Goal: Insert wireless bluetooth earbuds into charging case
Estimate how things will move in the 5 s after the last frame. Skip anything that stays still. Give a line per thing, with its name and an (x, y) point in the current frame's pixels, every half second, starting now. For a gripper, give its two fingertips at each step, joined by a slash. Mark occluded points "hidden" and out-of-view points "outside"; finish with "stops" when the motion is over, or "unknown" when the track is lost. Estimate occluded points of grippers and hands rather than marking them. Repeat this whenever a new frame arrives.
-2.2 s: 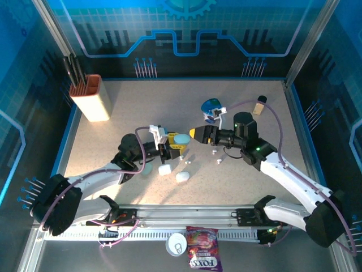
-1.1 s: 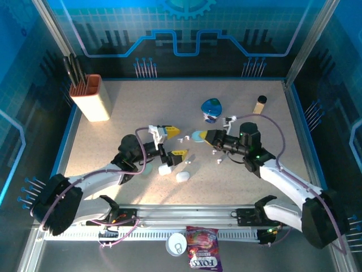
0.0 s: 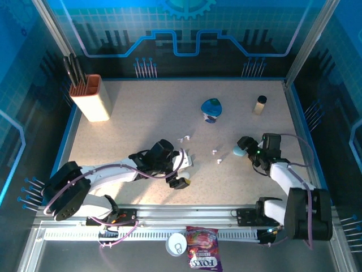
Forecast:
white oval charging case: (183, 177) (183, 177) (183, 177) (183, 177) (183, 176) hidden hidden hidden hidden (200, 142) (199, 140)
robot's left gripper: (186, 163)/(189, 182) (187, 159)/(192, 178) (181, 165)/(184, 183) (181, 171)/(183, 182) (182, 173)/(183, 180) (189, 159)/(191, 166) (193, 156)/(195, 164) (193, 157)/(195, 165) (190, 147)/(196, 164) (189, 133)/(197, 152) (195, 132)/(199, 146)
robot's right gripper: (243, 142)/(252, 154) (250, 143)/(261, 155) (250, 144)/(261, 156) (250, 143)/(261, 155) (248, 139)/(259, 149) (218, 148)/(230, 153) (199, 153)/(207, 156) (196, 154)/(200, 156) (200, 150)/(201, 151) (206, 137)/(206, 139) (205, 134)/(205, 136)

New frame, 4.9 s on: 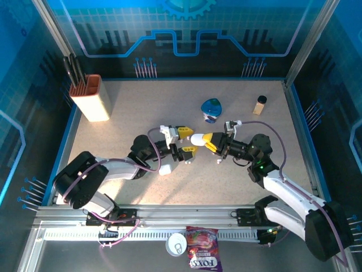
white oval charging case: (199, 140) (197, 139) (196, 139) (196, 139) (197, 141) (196, 145) (196, 148) (195, 147) (195, 145) stops
robot's left gripper: (194, 132)/(198, 146) (198, 133)/(200, 146) (198, 136)/(200, 145) (198, 136)/(200, 145) (199, 138)/(200, 146) (198, 144)/(198, 152) (198, 148)/(198, 155) (197, 148)/(197, 154) (196, 146)/(196, 153) (194, 144)/(195, 151) (194, 144)/(194, 151)
robot's right gripper: (206, 134)/(205, 136) (203, 133)/(203, 136) (203, 133)/(202, 136) (203, 133)/(202, 136) (207, 130)/(207, 138) (199, 143)/(212, 128) (197, 149)/(208, 129) (204, 135)/(218, 119) (210, 133)/(226, 119) (219, 142)/(233, 144) (217, 155)/(228, 159)

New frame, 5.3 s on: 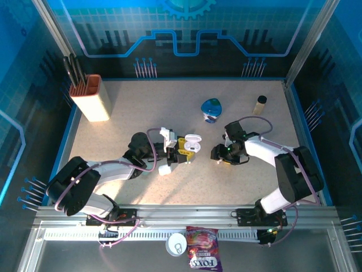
white oval charging case: (192, 144) (191, 145) (186, 138) (173, 123) (173, 124) (173, 124) (173, 124) (178, 130) (186, 141) (189, 146) (192, 151)
white earbud: (219, 161) (218, 160) (218, 160) hidden hidden hidden hidden hidden (220, 160) (210, 154) (195, 154)
robot's left gripper: (194, 145)/(194, 152) (193, 145)/(194, 153) (187, 138)/(189, 146) (174, 125)/(178, 131) (175, 125)/(178, 131) (175, 125)/(178, 131) (175, 125)/(178, 131) (178, 131)/(182, 137) (186, 143)/(189, 149) (191, 148)/(192, 155) (193, 153)/(193, 160)
robot's right gripper: (216, 157)/(226, 161) (212, 153)/(222, 156) (211, 149)/(224, 149) (216, 159)/(224, 153) (217, 158)/(223, 154) (218, 158)/(222, 155) (219, 158)/(222, 156) (227, 159)/(231, 159) (224, 157)/(226, 159) (211, 154)/(213, 154) (198, 150)/(199, 149)

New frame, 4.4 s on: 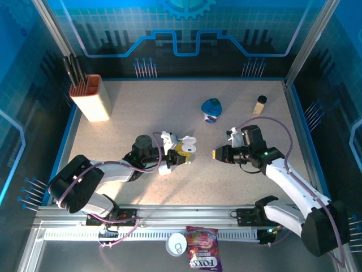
white oval charging case: (189, 145) (192, 151) (192, 151) (192, 150) (192, 150) (190, 145) (189, 143) (189, 143) (189, 144) (179, 137) (169, 130)
white earbud: (214, 154) (195, 155) (193, 153) (193, 154) (192, 155) (192, 150) (192, 148) (192, 148) (191, 148) (182, 141) (172, 134)
robot's left gripper: (189, 147)/(191, 154) (193, 153)/(193, 160) (193, 153)/(193, 160) (193, 152)/(193, 159) (193, 151)/(193, 158) (192, 147)/(193, 154) (191, 144)/(192, 151) (191, 144)/(192, 151) (190, 144)/(191, 151) (190, 144)/(191, 151) (171, 131)/(175, 137)
robot's right gripper: (216, 153)/(218, 154) (198, 152)/(200, 151) (197, 150)/(199, 149) (198, 150)/(199, 149) (195, 152)/(200, 149) (202, 151)/(210, 145) (216, 150)/(225, 154) (214, 149)/(223, 154) (211, 144)/(219, 149) (209, 142)/(218, 144) (209, 145)/(216, 142)

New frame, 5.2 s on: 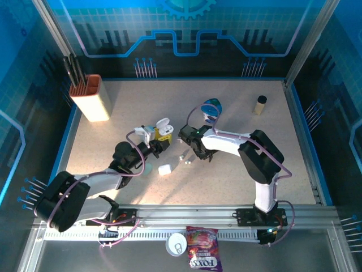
white oval charging case: (165, 128) (163, 128) (163, 128) (163, 128) (164, 129) (171, 131) (188, 133) (195, 134) stops
white earbud: (169, 131) (167, 131) (167, 131) (167, 131) (168, 132) (175, 134) (191, 137) hidden hidden hidden hidden
robot's left gripper: (166, 129)/(171, 134) (164, 129)/(169, 134) (164, 129)/(169, 134) (164, 130)/(170, 134) (164, 130)/(170, 135) (170, 133)/(175, 138) (190, 134)/(194, 140) (195, 134)/(199, 141) stops
robot's right gripper: (210, 150)/(216, 146) (212, 150)/(216, 147) (213, 148)/(216, 146) (214, 148)/(217, 145) (216, 147)/(218, 145) (216, 139)/(219, 138) (203, 130)/(205, 130) (196, 130)/(198, 130) (195, 131)/(197, 131) (195, 133)/(199, 133) (196, 129)/(203, 128)

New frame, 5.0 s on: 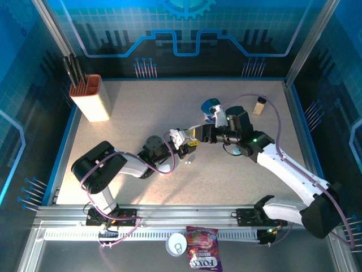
white oval charging case: (195, 134) (195, 135) (195, 134) (196, 134) (196, 133) (216, 144) (233, 166) stops
robot's left gripper: (196, 134)/(199, 140) (195, 136)/(199, 143) (194, 133)/(198, 140) (197, 132)/(201, 139) (197, 131)/(201, 140) (191, 130)/(200, 148) (195, 146)/(198, 166) (187, 146)/(193, 165) (167, 154)/(173, 173) (159, 164)/(165, 181) (162, 166)/(165, 176)
robot's right gripper: (196, 129)/(203, 129) (193, 123)/(198, 123) (202, 126)/(212, 127) (199, 131)/(205, 136) (200, 129)/(200, 130) (221, 139)/(223, 141) (238, 164)/(240, 167) (242, 154)/(253, 162) (228, 150)/(242, 154) (224, 147)/(237, 151) (222, 147)/(235, 150)

